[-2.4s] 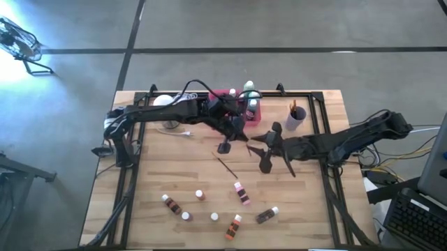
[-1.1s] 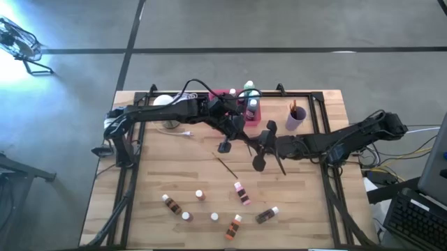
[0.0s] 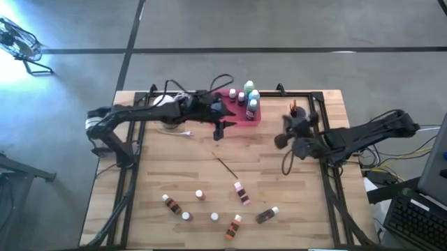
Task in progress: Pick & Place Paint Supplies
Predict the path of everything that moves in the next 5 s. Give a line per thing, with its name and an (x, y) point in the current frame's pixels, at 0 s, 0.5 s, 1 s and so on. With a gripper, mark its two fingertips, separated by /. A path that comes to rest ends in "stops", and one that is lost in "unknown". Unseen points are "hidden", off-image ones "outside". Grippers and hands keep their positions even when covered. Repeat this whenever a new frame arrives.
thin paintbrush: (286, 118) (298, 109) (298, 112) (298, 113) (297, 115) (296, 115) (295, 115) (295, 114) (295, 114) hidden (295, 114)
robot's left gripper: (236, 116)/(237, 123) (234, 114)/(235, 122) (234, 114)/(235, 122) (234, 114)/(235, 122) (234, 114)/(235, 122) (234, 114)/(235, 122) (234, 114)/(235, 122) (234, 114)/(235, 122) (234, 114)/(235, 122) (231, 119)/(232, 127) (213, 139)/(211, 147)
robot's right gripper: (281, 118)/(281, 118) (301, 104)/(301, 104) (305, 103)/(305, 103) (305, 107)/(305, 107) (304, 109)/(304, 109) (303, 111)/(303, 111) (302, 111)/(304, 111) (300, 111)/(307, 110) (298, 101)/(308, 99) (278, 106)/(283, 101) (257, 127)/(258, 124)

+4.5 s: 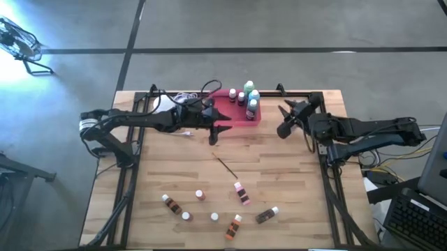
thin black paintbrush: (225, 165) (225, 165) (225, 165) (225, 165) (226, 164) (229, 163) (233, 160) (237, 158) (238, 156) (240, 155) (243, 153)
robot's left gripper: (231, 119)/(232, 127) (213, 139)/(211, 147) (213, 148)/(211, 155) (214, 151)/(211, 158) (213, 153)/(212, 156) (213, 154)/(213, 154) (219, 151)/(219, 151) (224, 149)/(224, 150) (226, 150)/(225, 150) (230, 149)/(230, 149) (229, 144)/(228, 145)
robot's right gripper: (278, 106)/(283, 101) (257, 127)/(258, 124) (243, 132)/(245, 129) (243, 132)/(246, 127) (243, 133)/(246, 127) (244, 132)/(246, 128) (242, 145)/(243, 142) (233, 160)/(235, 154) (232, 157)/(235, 148) (233, 153)/(235, 149) (237, 150)/(237, 150)

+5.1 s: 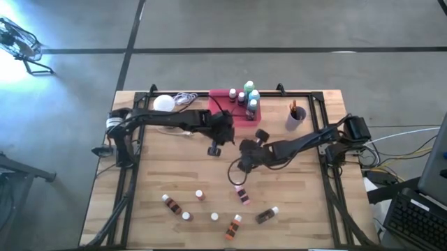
thin black paintbrush: (244, 153) (281, 126) (296, 117) (290, 131) (283, 142) (273, 145) (270, 149) (268, 162) (260, 166) (263, 169) (265, 162)
robot's left gripper: (228, 138)/(227, 140) (240, 131)/(240, 137) (251, 126)/(251, 131) (261, 131)/(260, 136) (267, 141)/(265, 148) (274, 151)/(271, 158) (278, 153)/(275, 160) (271, 161)/(266, 167) (266, 163)/(260, 168) (266, 154)/(262, 159) (268, 151)/(264, 157)
robot's right gripper: (242, 146)/(242, 146) (279, 122)/(279, 122) (296, 118)/(296, 118) (284, 133)/(284, 133) (282, 141)/(282, 141) (272, 143)/(272, 143) (268, 148)/(268, 148) (270, 166)/(270, 166) (260, 167)/(260, 167) (262, 172)/(262, 172) (265, 163)/(265, 162)

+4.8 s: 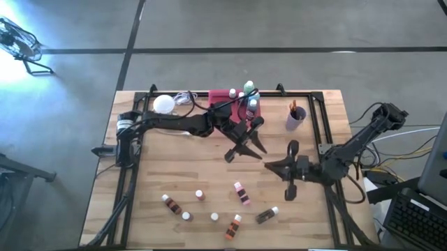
thin black paintbrush: (265, 165) (265, 159) (266, 157) (266, 156) (267, 156) (266, 158) (267, 156) (267, 155) stops
robot's left gripper: (267, 153)/(262, 158) (268, 152)/(264, 158) (269, 154)/(264, 159) (271, 153)/(268, 158) (270, 154)/(270, 154) (264, 157)/(264, 157) (262, 150)/(262, 150) (263, 149)/(262, 149) (262, 149)/(262, 149) (262, 148)/(262, 149) (264, 144)/(261, 150)
robot's right gripper: (265, 166)/(265, 166) (266, 159)/(266, 159) (266, 156)/(266, 156) (265, 154)/(265, 154) (265, 155)/(265, 155) (268, 161)/(270, 156) (267, 160)/(271, 152) (263, 155)/(268, 147) (258, 152)/(262, 146) (260, 148)/(260, 148) (260, 147)/(260, 147)

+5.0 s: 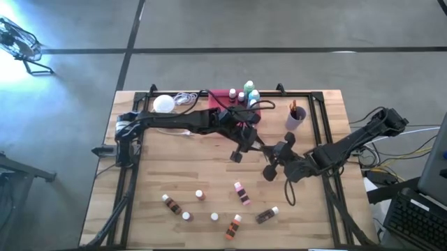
thin black paintbrush: (265, 152) (282, 133) (296, 116) (299, 113) (298, 114) (297, 114) (296, 115) (295, 115) (295, 115) hidden (295, 115)
robot's left gripper: (264, 144)/(261, 150) (253, 121)/(253, 130) (256, 113)/(256, 123) stops
robot's right gripper: (260, 147)/(260, 147) (287, 121)/(287, 121) (301, 106)/(301, 106) (305, 104)/(305, 104) (304, 107)/(305, 107) (305, 108)/(306, 108) (304, 110)/(304, 110) (299, 109)/(307, 107) (298, 99)/(310, 96) (279, 109)/(285, 102) (268, 128)/(270, 124)

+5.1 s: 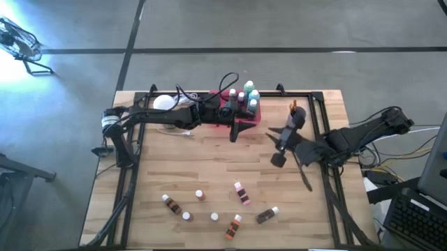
robot's left gripper: (255, 116)/(256, 124) (239, 136)/(238, 144) (204, 156)/(203, 167) (185, 180)/(184, 190) (188, 184)/(187, 194) (194, 188)/(192, 197) (199, 187)/(196, 197) (202, 189)/(199, 199) (203, 189)/(200, 198) (205, 192)/(201, 201) (204, 192)/(202, 199)
robot's right gripper: (266, 132)/(268, 129) (266, 141)/(267, 140) (265, 142)/(266, 140) stops

